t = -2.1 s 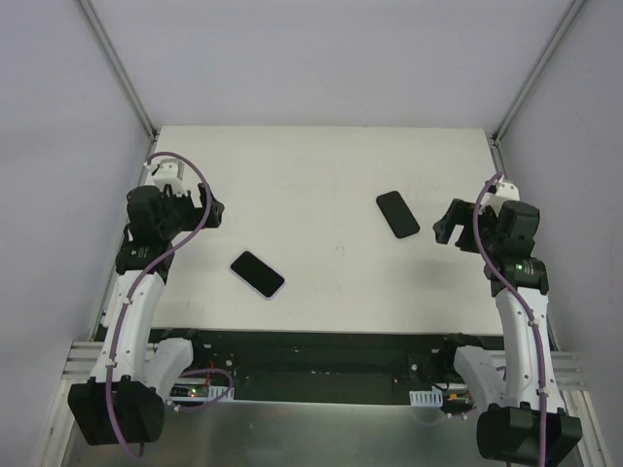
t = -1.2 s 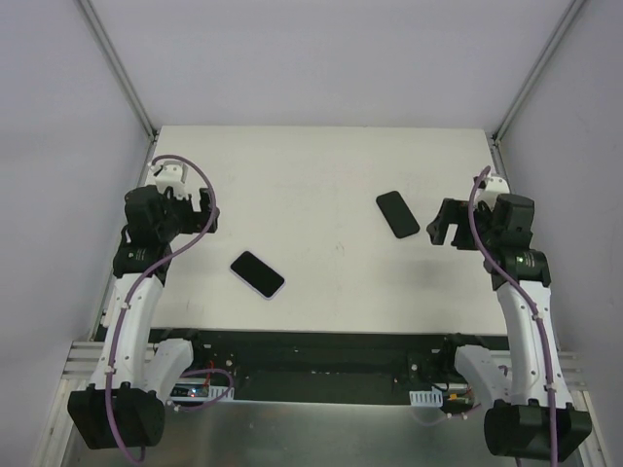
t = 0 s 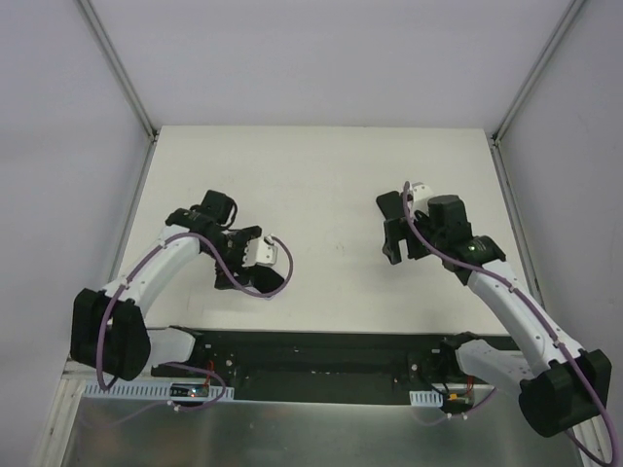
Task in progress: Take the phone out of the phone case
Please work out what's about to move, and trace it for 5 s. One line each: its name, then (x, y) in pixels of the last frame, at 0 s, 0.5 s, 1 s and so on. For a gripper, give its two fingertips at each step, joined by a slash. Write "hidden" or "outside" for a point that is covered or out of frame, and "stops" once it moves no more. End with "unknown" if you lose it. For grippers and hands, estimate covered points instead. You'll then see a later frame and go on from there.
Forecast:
black phone in lavender case: (257, 274) (257, 274) (257, 274) (257, 274) (273, 271) (294, 269) (316, 267) (324, 267) stops
left gripper: (237, 287)/(261, 247) (245, 289)/(276, 253) (248, 289)/(279, 256) (248, 290)/(279, 257) (264, 283)/(289, 257) (290, 284)/(310, 257) (316, 286)/(332, 258) (326, 288)/(340, 259) (288, 260)/(312, 235) (257, 239)/(276, 210) (252, 236)/(269, 204)
right gripper: (392, 264)/(386, 227) (395, 269)/(389, 231) (398, 269)/(391, 232) (398, 269)/(391, 232) (401, 266)/(395, 229) (408, 262)/(407, 225) (416, 257)/(419, 220) (418, 257)/(423, 220) (390, 264)/(386, 228) (349, 278)/(336, 244) (336, 286)/(324, 251)

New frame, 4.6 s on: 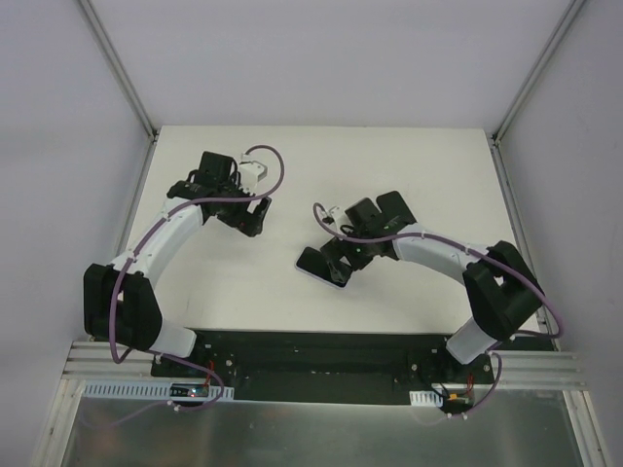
black phone in lavender case: (324, 267) (324, 267) (324, 267) (324, 267) (328, 265) (331, 257) (329, 242) (326, 234) (325, 231) (319, 226) (311, 219)
left gripper: (253, 236)/(270, 204) (251, 236)/(268, 204) (249, 235)/(267, 202) (248, 234)/(266, 201) (258, 232)/(269, 198) (271, 227)/(284, 206) (284, 220)/(301, 212) (299, 222)/(311, 211) (306, 220)/(312, 212) (303, 218)/(307, 211) (297, 216)/(301, 210)
right gripper: (340, 282)/(326, 248) (334, 287)/(323, 252) (330, 289)/(322, 253) (326, 286)/(324, 252) (328, 282)/(329, 250) (332, 276)/(332, 242) (332, 264)/(331, 228) (332, 258)/(330, 222) (334, 257)/(331, 221) (345, 253)/(336, 226) (358, 248)/(342, 233)

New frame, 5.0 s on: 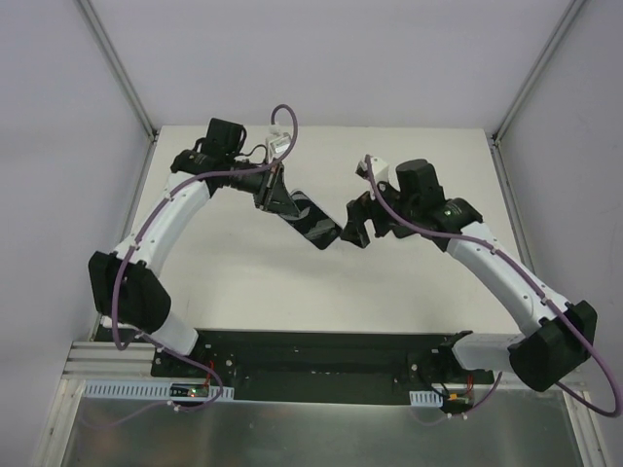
black phone in lavender case: (311, 219) (313, 228) (315, 235) (316, 234) (319, 235) (322, 235) (326, 233) (329, 234) (332, 235) (335, 235) (338, 240)
left gripper: (297, 216)/(301, 210) (301, 226)/(305, 220) (305, 234)/(308, 229) (306, 233)/(309, 227) (307, 234)/(311, 228) (311, 232)/(314, 227) (318, 222)/(322, 217) (323, 219)/(326, 214) (326, 219)/(330, 215) (330, 218)/(334, 213) (324, 221)/(337, 213)
right gripper: (359, 247)/(343, 233) (346, 254)/(337, 244) (335, 260)/(332, 252) (332, 257)/(334, 250) (333, 258)/(335, 251) (335, 258)/(338, 251) (340, 256)/(343, 249) (345, 257)/(348, 250) (349, 258)/(351, 251) (352, 258)/(355, 251) (355, 260)/(356, 252)

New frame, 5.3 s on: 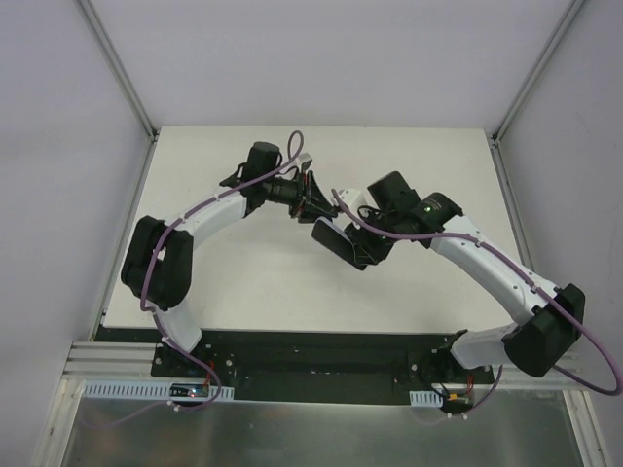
black phone in lavender case: (340, 243) (335, 234) (344, 228) (342, 227) (340, 229) (339, 234) (340, 236) (340, 232) (340, 228) (341, 229) (341, 233)
left gripper: (319, 225)/(338, 214) (316, 223)/(335, 215) (296, 214)/(302, 210) (309, 243)/(307, 221) (309, 247)/(310, 226) (307, 251)/(310, 230) (308, 251)/(313, 233) (313, 245)/(317, 232) (317, 239)/(322, 231) (323, 233)/(326, 229) (324, 237)/(328, 232)
right gripper: (356, 262)/(357, 253) (347, 244)/(350, 238) (356, 240)/(359, 235) (355, 240)/(357, 234) (353, 241)/(356, 235) (352, 241)/(355, 235) (352, 240)/(355, 234) (351, 237)/(354, 232) (350, 235)/(353, 230) (351, 235)/(354, 230) (353, 241)/(356, 236)

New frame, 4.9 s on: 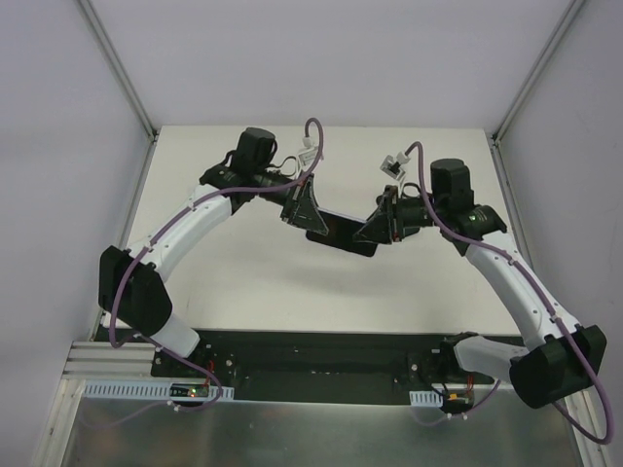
black phone in lavender case: (343, 232) (331, 247) (323, 249) (322, 249) (323, 249) (327, 241) (331, 235) (334, 239) (337, 241) (340, 241) (343, 241)
left gripper: (325, 235)/(329, 231) (317, 249)/(321, 243) (311, 252)/(315, 244) (309, 251)/(313, 244) (309, 250)/(313, 243) (313, 239)/(317, 234) (318, 229)/(321, 224) (323, 226)/(326, 221) (327, 224)/(331, 219) (332, 222)/(336, 217) (321, 223)/(339, 213)
right gripper: (353, 238)/(356, 233) (350, 256)/(353, 250) (346, 266)/(351, 255) (342, 266)/(347, 256) (338, 263)/(342, 256) (340, 258)/(343, 251) (342, 253)/(345, 248) (345, 255)/(348, 249) (349, 256)/(352, 250) (352, 256)/(355, 250) (354, 256)/(357, 250)

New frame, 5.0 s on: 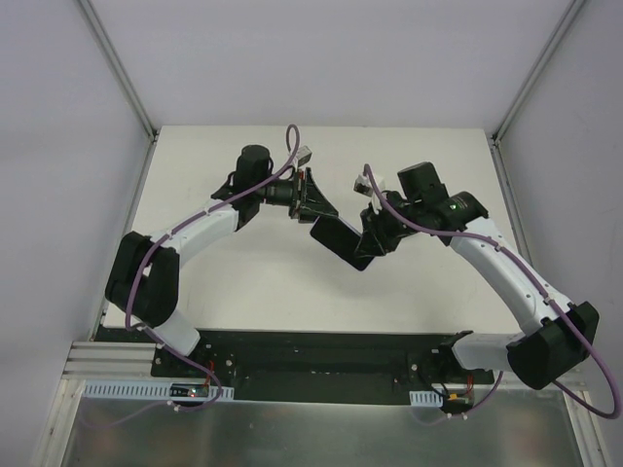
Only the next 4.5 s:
black phone in lavender case: (343, 241) (347, 247) (344, 232) (351, 228) (347, 224) (346, 225) (345, 226) (344, 230) stops
left gripper: (321, 223)/(339, 213) (323, 227)/(343, 217) (312, 236)/(325, 216) (309, 216)/(319, 208) (310, 241)/(308, 220) (313, 246)/(312, 226) (316, 250)/(317, 231) (315, 254)/(318, 234) (312, 257)/(318, 236) (309, 256)/(319, 235)
right gripper: (354, 256)/(357, 250) (359, 259)/(362, 252) (351, 239)/(353, 233) (359, 234)/(362, 229) (356, 231)/(359, 226) (356, 231)/(359, 227) (355, 232)/(358, 227) (356, 234)/(359, 229) stops

